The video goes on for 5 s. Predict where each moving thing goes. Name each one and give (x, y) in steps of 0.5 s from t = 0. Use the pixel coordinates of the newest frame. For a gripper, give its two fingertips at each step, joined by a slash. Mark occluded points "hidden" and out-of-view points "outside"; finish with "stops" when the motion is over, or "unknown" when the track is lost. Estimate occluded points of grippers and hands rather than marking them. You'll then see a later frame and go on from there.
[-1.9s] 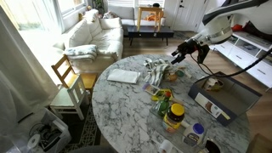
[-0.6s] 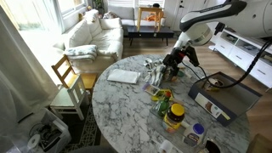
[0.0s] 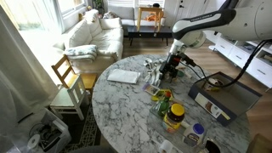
gripper: (169, 83)/(161, 80) (166, 82)/(158, 80) (164, 86)/(156, 85) (165, 90)/(157, 89) (164, 92)/(157, 91) (163, 93)/(157, 92) (160, 94)/(159, 93) (159, 93)/(159, 93) (156, 87)/(156, 87) (159, 90)/(158, 89) (161, 96)/(155, 93)

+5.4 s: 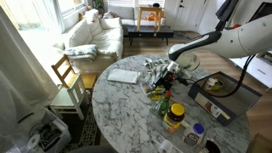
small flat package with purple edge: (147, 89) (147, 89) (146, 89) (146, 89) (145, 88) (145, 88) (144, 83) (142, 78) (143, 73) (145, 62) (150, 56)
gripper: (161, 94)/(154, 91) (161, 93)/(153, 90) (159, 92)/(151, 88) (156, 92)/(149, 89) (153, 93)/(149, 92) (150, 92)/(150, 92) (148, 86)/(148, 86) (147, 77)/(146, 76) (147, 76)/(146, 76) (148, 62)/(148, 62) (155, 54)/(155, 54)

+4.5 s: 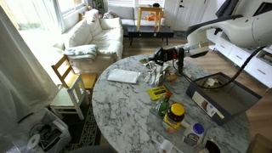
small flat package with purple edge: (145, 61) (151, 56) (156, 51) (161, 50) (175, 49) (176, 65) (177, 69) (177, 69) (178, 72) (178, 76) (178, 77)
gripper: (149, 61)/(149, 61) (156, 53)/(156, 53) (162, 50)/(162, 50) (168, 48)/(168, 48) (185, 44)/(185, 43) (184, 59)/(184, 59) (185, 63)/(185, 63) (185, 63)/(185, 63) (185, 66)/(185, 66) (185, 70)/(185, 69) (185, 70)/(185, 70)

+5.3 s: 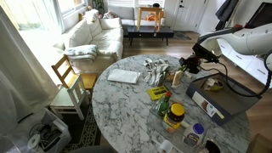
small flat package with purple edge: (178, 78) (174, 78) (173, 83) (172, 88) (173, 89) (173, 91) (175, 93) stops
gripper: (184, 71)/(184, 71) (180, 72)/(180, 72) (176, 77)/(176, 77) (177, 83)/(177, 83) (177, 84)/(177, 84) (177, 87)/(177, 87) (178, 89)/(178, 89) (180, 90)/(179, 90) (181, 91)/(180, 90) (180, 90)/(179, 90) (175, 89)/(175, 89)

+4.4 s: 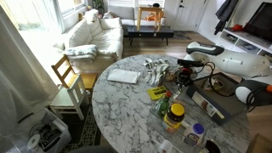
gripper: (180, 91)/(180, 90) (176, 89)/(175, 89) (178, 91)/(172, 89) (181, 91)/(168, 87) (179, 90)/(167, 87) (180, 88)/(169, 84) (191, 78)/(179, 76) (192, 70)/(178, 68) (187, 64)/(174, 61) (181, 59)/(168, 55) (183, 54)/(171, 49)

